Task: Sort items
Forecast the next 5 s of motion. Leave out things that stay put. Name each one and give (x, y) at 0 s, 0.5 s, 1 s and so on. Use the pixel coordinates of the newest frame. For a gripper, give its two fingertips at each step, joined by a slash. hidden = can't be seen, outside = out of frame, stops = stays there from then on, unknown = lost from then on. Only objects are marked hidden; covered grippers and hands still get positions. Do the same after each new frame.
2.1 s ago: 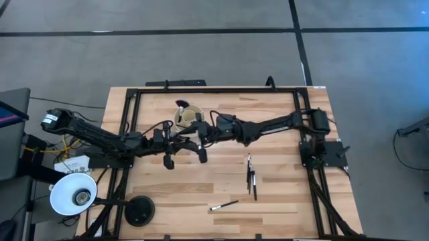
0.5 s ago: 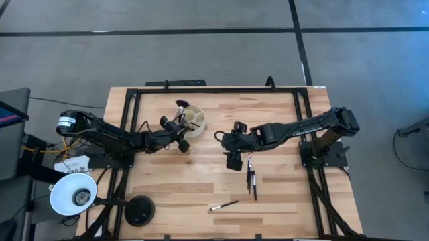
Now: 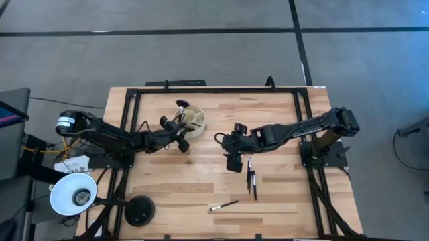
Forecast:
white-tipped makeup brush: (223, 206) (223, 206) (223, 206) (223, 206) (223, 206) (223, 206) (223, 206) (214, 175) (206, 152) (202, 150) (194, 147)
robot's left gripper: (187, 124)/(190, 128) (185, 121)/(188, 126) (185, 127)/(187, 132) (185, 127)/(187, 132) (185, 128)/(188, 133) (185, 127)/(188, 132) (186, 128)/(188, 133) (189, 135)/(190, 140) (190, 139)/(190, 145) (189, 141)/(189, 148) (189, 142)/(188, 148)
robot's right gripper: (224, 155)/(226, 143) (224, 155)/(226, 143) (223, 155)/(227, 144) (228, 165)/(231, 154) (235, 187)/(235, 174) (227, 211)/(224, 199) (225, 207)/(223, 199) (217, 189)/(217, 188) (206, 153)/(206, 152) (203, 151)/(203, 150) (193, 148)/(193, 147)

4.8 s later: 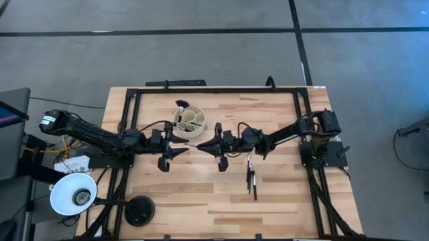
white-tipped makeup brush: (198, 147) (188, 149) (189, 147) (189, 140) (190, 129) (193, 124) (197, 123) stops
robot's left gripper: (189, 142)/(189, 148) (189, 143)/(188, 148) (189, 144)/(189, 145) (189, 140)/(189, 141) (191, 124)/(192, 124) (191, 120)/(192, 120) (192, 120)/(194, 123) (196, 125)/(198, 128) (193, 128)/(195, 133) stops
robot's right gripper: (198, 147)/(198, 147) (189, 149)/(189, 148) (189, 150)/(188, 146) (200, 151)/(200, 144) (227, 159)/(230, 152) (226, 160)/(228, 154) (226, 161)/(228, 155) (244, 160)/(246, 153) (255, 172)/(258, 166) (255, 177)/(259, 172) (252, 174)/(257, 169)

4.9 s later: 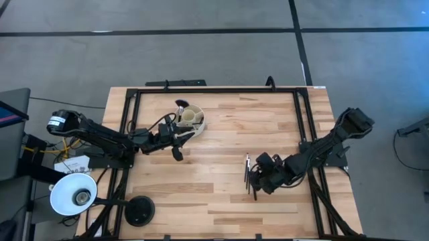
thick black makeup brush: (254, 185) (254, 185) hidden (259, 174) hidden hidden hidden hidden (255, 161) hidden hidden
robot's right gripper: (252, 173)/(257, 169) (250, 176)/(254, 172) (244, 158)/(244, 158) (252, 166)/(253, 162) (258, 179)/(259, 171) (255, 176)/(256, 169) (253, 172)/(253, 171) (243, 130)/(243, 130) (243, 146)/(244, 144) (246, 158)/(248, 151) (248, 158)/(249, 155)

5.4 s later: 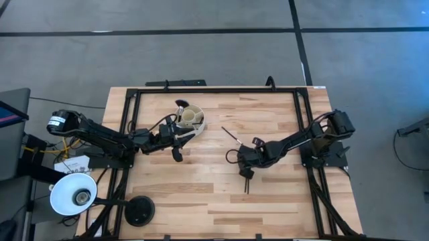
thick black makeup brush: hidden hidden (208, 115) (200, 111) (194, 110) (190, 109) stops
robot's right gripper: (244, 157)/(245, 156) (216, 145)/(217, 144) (203, 105)/(203, 105) (192, 97)/(192, 97) (191, 104)/(191, 103) (189, 111)/(190, 107) (196, 127)/(197, 122) (226, 137)/(227, 133) (236, 141)/(238, 138) (235, 143)/(237, 138) (237, 139)/(239, 135)

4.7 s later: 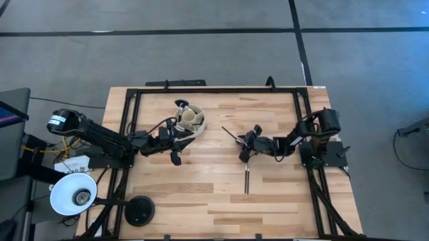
thin black makeup brush: (233, 135) (234, 135) (233, 135) (223, 143) (211, 155) (208, 158) (208, 158) (208, 158) (208, 157) (208, 153) (208, 151)
robot's left gripper: (194, 134)/(195, 138) (194, 134)/(195, 138) (194, 134)/(195, 138) (199, 149)/(199, 154) (212, 152)/(212, 159) (209, 154)/(209, 161) (207, 156)/(207, 161) (207, 157)/(207, 160) (208, 157)/(208, 158) (208, 153)/(208, 154) (204, 153)/(204, 154)
robot's right gripper: (235, 142)/(237, 137) (237, 141)/(239, 137) (239, 139)/(239, 139) (229, 147)/(229, 147) (217, 158)/(217, 158) (214, 160)/(214, 160) (212, 160)/(212, 159) (211, 160)/(211, 159) (211, 160)/(211, 159) (219, 153)/(219, 149) (235, 152)/(236, 149)

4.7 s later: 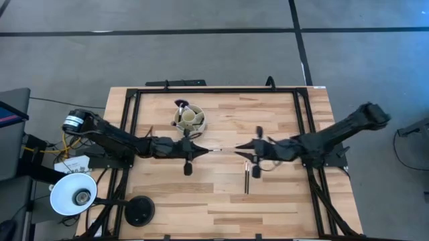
thin black makeup brush: (208, 151) (207, 152) (205, 153) (204, 155) (204, 150) (204, 146) (211, 129) (217, 110) (207, 112) (200, 114) (200, 113)
robot's left gripper: (208, 151)/(208, 152) (203, 155)/(203, 155) (203, 155)/(203, 155) (203, 155)/(203, 155) (203, 154)/(203, 155) (203, 145)/(203, 151) (199, 135)/(202, 142) stops
robot's right gripper: (234, 152)/(234, 148) (227, 155)/(227, 152) (205, 161)/(205, 152) (205, 158)/(205, 153) (205, 156)/(205, 155) (206, 149)/(207, 149) (218, 135)/(218, 135) (219, 110)/(219, 110) (204, 111)/(204, 110) (200, 111)/(201, 109) (204, 120)/(206, 115)

